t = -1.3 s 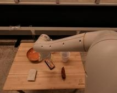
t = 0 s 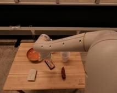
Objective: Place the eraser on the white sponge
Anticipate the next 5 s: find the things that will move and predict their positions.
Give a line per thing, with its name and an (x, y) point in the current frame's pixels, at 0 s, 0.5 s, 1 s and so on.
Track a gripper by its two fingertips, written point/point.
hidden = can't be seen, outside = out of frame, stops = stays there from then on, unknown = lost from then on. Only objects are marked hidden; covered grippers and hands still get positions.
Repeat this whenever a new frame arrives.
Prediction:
black eraser with orange label: (50, 64) (50, 64) (50, 64) (50, 64) (50, 64) (50, 64) (50, 64) (49, 64) (47, 65) (39, 68) (32, 71)
robot's right gripper: (53, 62)/(39, 61) (53, 62)/(39, 61) (53, 61)/(39, 61) (53, 61)/(41, 63) (54, 62)/(42, 64) (55, 63)/(43, 66) (54, 64)/(43, 67) (51, 65)/(46, 67) (48, 65)/(47, 65) (41, 67)/(40, 67) (32, 73)/(30, 74)

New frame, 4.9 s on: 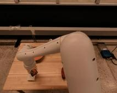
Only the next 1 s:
black eraser with orange label: (33, 71) (32, 73) (31, 75)
robot's right gripper: (33, 72)/(32, 72) (33, 73)/(26, 78) (36, 71)/(24, 81)

